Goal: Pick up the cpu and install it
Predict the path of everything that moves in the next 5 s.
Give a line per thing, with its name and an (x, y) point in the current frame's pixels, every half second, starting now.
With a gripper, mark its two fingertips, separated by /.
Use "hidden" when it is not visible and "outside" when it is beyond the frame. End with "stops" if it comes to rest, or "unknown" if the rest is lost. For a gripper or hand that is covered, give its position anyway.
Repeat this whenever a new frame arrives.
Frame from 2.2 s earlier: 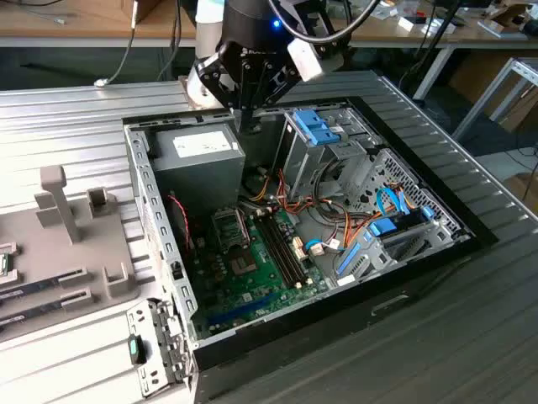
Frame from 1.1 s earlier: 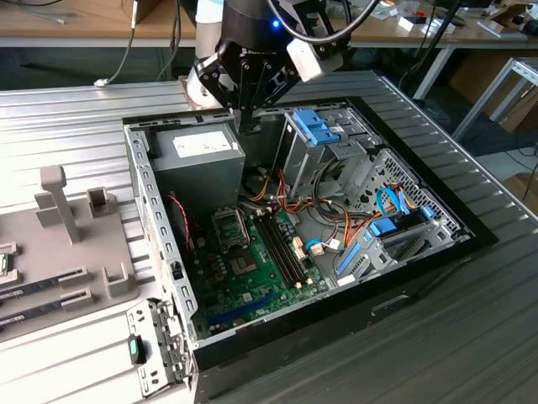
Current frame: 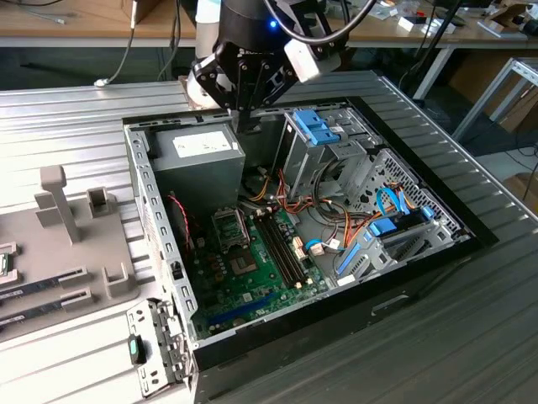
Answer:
gripper: (238, 128)/(238, 128) (237, 128)/(236, 128) (236, 128)/(236, 128) (235, 128)/(235, 128) (234, 128)/(234, 128) (233, 128)/(233, 128) (231, 129)/(231, 129) (230, 129)/(229, 129) stops

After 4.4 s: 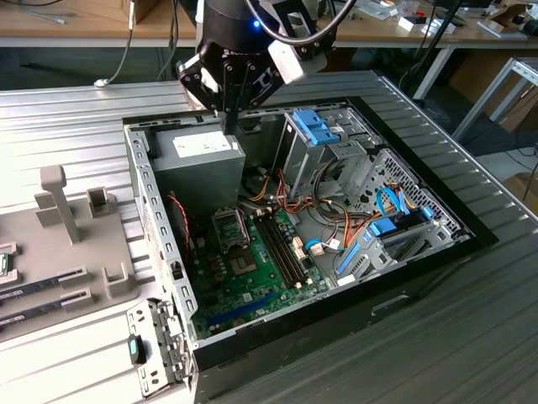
gripper: (227, 129)/(226, 129) (226, 129)/(225, 129) (224, 129)/(224, 129) (222, 130)/(222, 130) (220, 130)/(220, 130) (218, 130)/(218, 130) (216, 130)/(216, 130) (214, 131)/(214, 131) (212, 131)/(212, 131) (211, 131)/(210, 131) (208, 131)/(208, 131)

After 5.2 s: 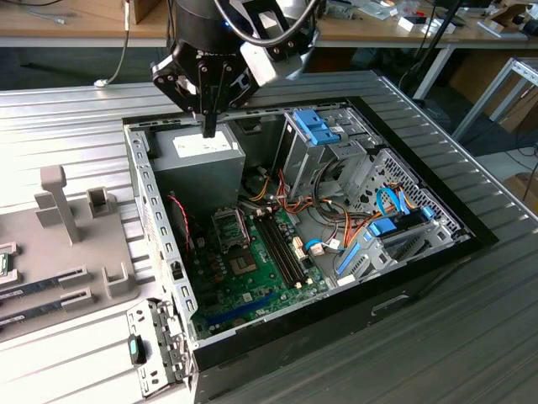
gripper: (207, 132)/(207, 132) (203, 132)/(203, 132) (201, 132)/(201, 132) (198, 133)/(198, 133) (197, 133)/(196, 133) (194, 133)/(194, 133) (192, 133)/(192, 133) (190, 134)/(189, 134) (187, 134)/(187, 134) (185, 134)/(185, 134) (183, 134)/(182, 135)

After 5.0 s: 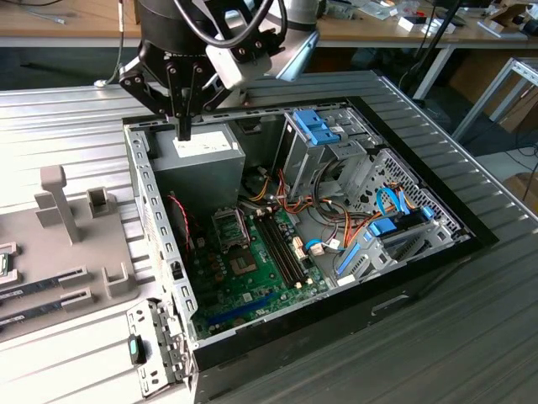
gripper: (183, 134)/(182, 135) (179, 135)/(179, 135) (177, 135)/(177, 135) (175, 135)/(175, 135) (172, 136)/(171, 136) (170, 136)/(169, 136) (167, 136)/(167, 136) (165, 137)/(165, 137) (163, 137)/(163, 137) (161, 137)/(160, 137) (158, 138)/(158, 138)

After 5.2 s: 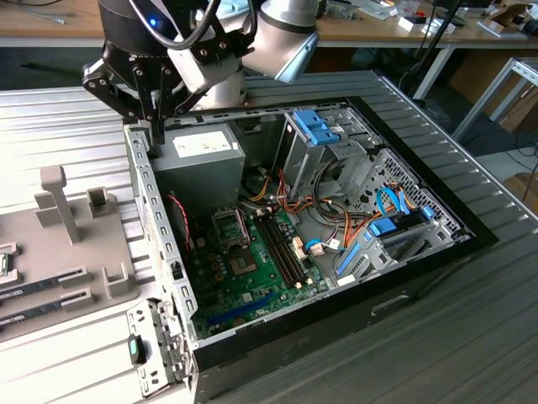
gripper: (157, 138)/(157, 138) (154, 138)/(153, 138) (150, 139)/(150, 139) (148, 139)/(148, 139) (146, 139)/(146, 139) (143, 140)/(143, 140) (141, 140)/(140, 140) (138, 140)/(138, 140) (136, 141)/(136, 141) (134, 141)/(133, 141) (132, 141)/(131, 141)

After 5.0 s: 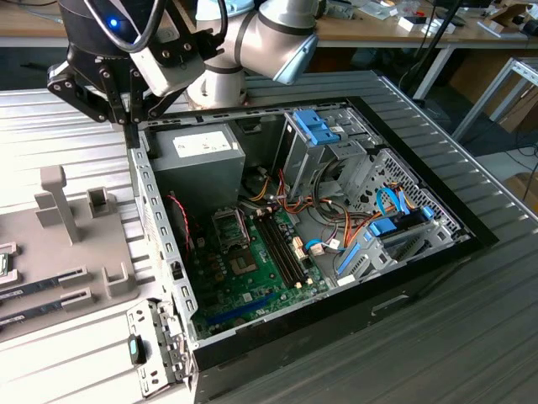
gripper: (132, 141)/(131, 141) (130, 142)/(130, 142) (129, 142)/(128, 142) (127, 142)/(127, 142) (126, 143)/(126, 143) (124, 143)/(123, 143) (121, 143)/(120, 143) (119, 144)/(118, 144) (116, 144)/(116, 144) (113, 144)/(113, 144) (111, 145)/(111, 145)

